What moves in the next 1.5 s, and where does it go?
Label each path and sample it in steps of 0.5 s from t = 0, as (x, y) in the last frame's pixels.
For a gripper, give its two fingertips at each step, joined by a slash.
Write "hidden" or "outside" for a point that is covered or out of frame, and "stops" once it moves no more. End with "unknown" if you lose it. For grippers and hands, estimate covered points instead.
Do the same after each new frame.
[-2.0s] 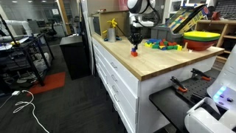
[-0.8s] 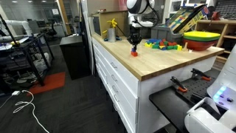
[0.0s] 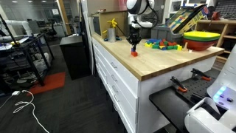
gripper: (134, 50)/(134, 50) (135, 49)/(135, 49) (138, 42)/(138, 42) (138, 28)/(135, 29)

